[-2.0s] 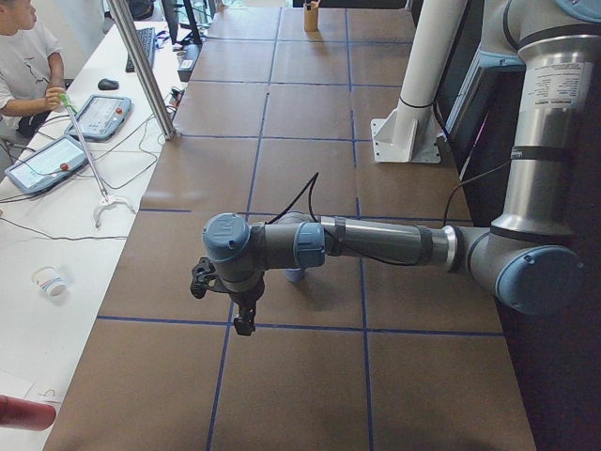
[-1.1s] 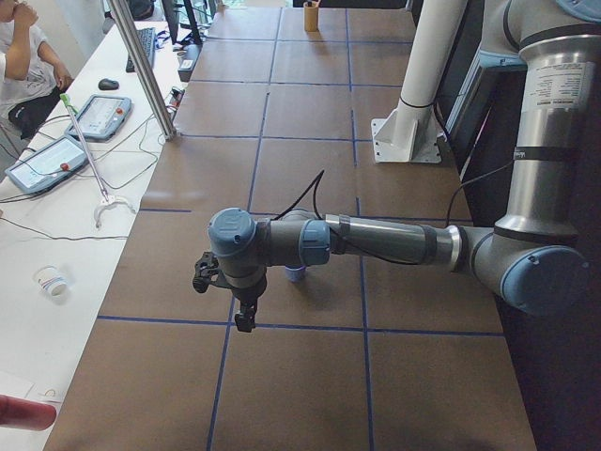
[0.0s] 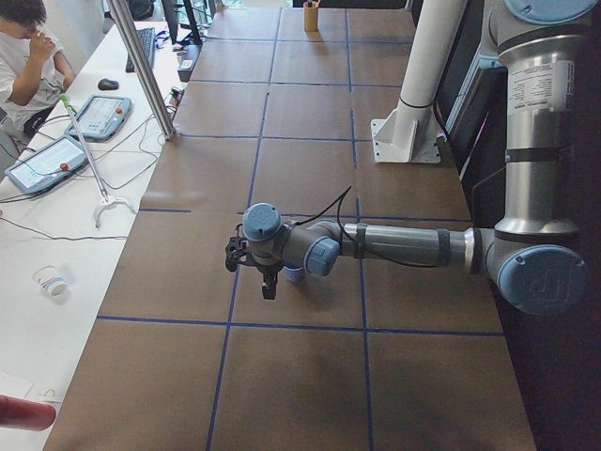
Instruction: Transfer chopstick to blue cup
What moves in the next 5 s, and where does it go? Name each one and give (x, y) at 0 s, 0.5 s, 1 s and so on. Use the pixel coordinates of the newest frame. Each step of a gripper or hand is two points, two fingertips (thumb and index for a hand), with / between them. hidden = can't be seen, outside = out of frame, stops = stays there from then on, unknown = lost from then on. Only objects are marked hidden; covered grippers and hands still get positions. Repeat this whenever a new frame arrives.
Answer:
blue cup: (295, 264) (295, 264) (295, 264) (285, 241) (274, 195) (282, 156) (289, 123) (292, 126) stops
hand on the left: (39, 35)/(43, 33) (54, 52)/(59, 52) (70, 70)/(75, 72) (79, 79)/(84, 82) stops
hand on the right: (64, 86)/(68, 90) (57, 64)/(57, 64) (50, 42)/(46, 37) (48, 33)/(42, 28) (51, 34)/(45, 31) (52, 32)/(46, 24) (53, 31)/(48, 17) (53, 31)/(50, 17) (53, 33)/(49, 19) stops
robot's left gripper: (272, 293)/(276, 264) (290, 291)/(292, 263) (298, 284)/(300, 260) (298, 269)/(298, 265) (274, 194)/(274, 193) (286, 133)/(285, 133) (294, 127)/(294, 126) (296, 132)/(296, 131) (296, 132)/(296, 130) (294, 122)/(291, 109) (273, 108)/(268, 87)

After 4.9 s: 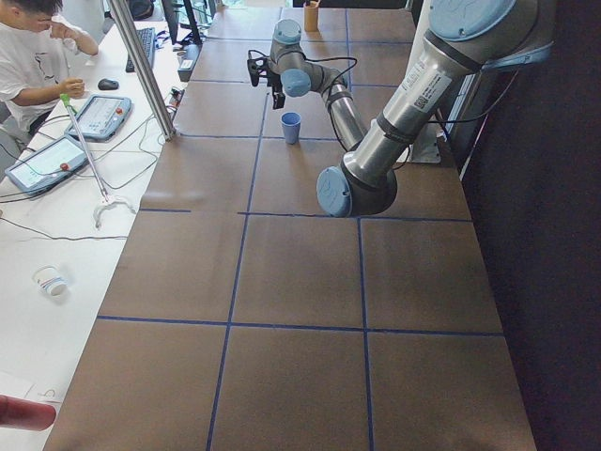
robot's left gripper: (277, 109)/(272, 88) (264, 114)/(258, 93) stops
robot's right gripper: (310, 5)/outside outside outside outside (323, 0)/outside (322, 0)/outside outside outside outside outside outside

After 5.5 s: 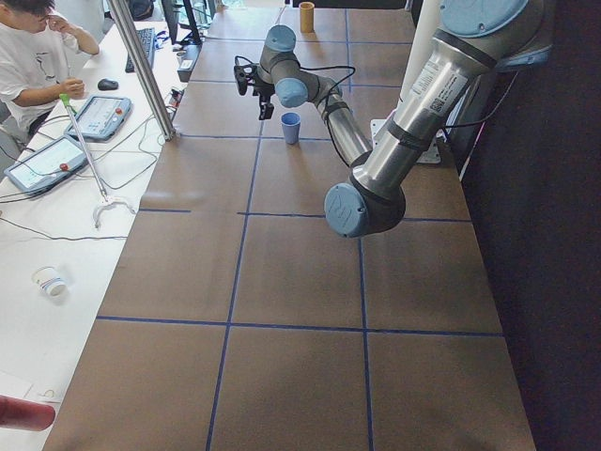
hand on the left: (78, 80)/(84, 83) (78, 80)/(84, 83) (78, 80)/(84, 83) (78, 80)/(84, 83) (78, 80)/(84, 83) (78, 80)/(84, 83) (78, 80)/(84, 83) (78, 80)/(84, 83) (78, 80)/(84, 83) (78, 80)/(84, 83) (47, 51)/(55, 49)
robot's left gripper: (262, 119)/(256, 97) (261, 123)/(255, 101) (260, 127)/(255, 104) (260, 126)/(255, 104) (260, 126)/(254, 104) (258, 127)/(252, 105) (249, 149)/(247, 127) (231, 196)/(235, 172) (207, 249)/(218, 220) (199, 305)/(213, 274) (232, 319)/(245, 286)
robot's right gripper: (289, 5)/(289, 5) (295, 38)/(295, 38) (305, 57)/(305, 57) (298, 76)/(298, 76) (297, 89)/(298, 89) (293, 87)/(295, 85) (275, 51)/(282, 49) (272, 26)/(275, 21) (285, 7)/(282, 0) (290, 2)/outside (300, 4)/outside

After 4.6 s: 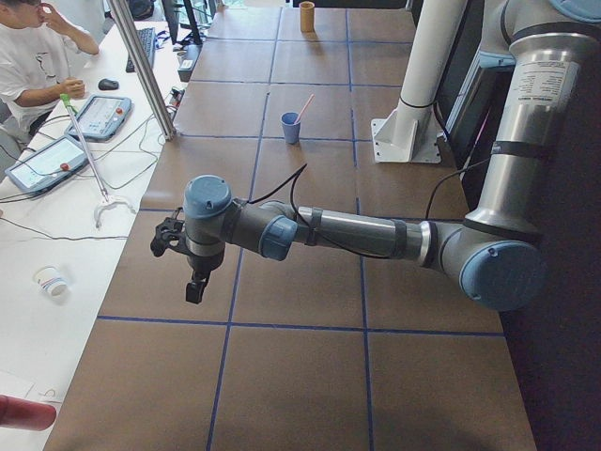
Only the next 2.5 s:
hand on the left: (78, 80)/(84, 83) (38, 42)/(47, 38) (18, 27)/(27, 20) (16, 26)/(22, 20) stops
robot's left gripper: (202, 317)/(217, 286) (235, 320)/(248, 287) (236, 332)/(249, 299) (240, 337)/(252, 304) (249, 332)/(257, 297) (252, 330)/(260, 296)
robot's right gripper: (292, 2)/outside (302, 4)/outside stops

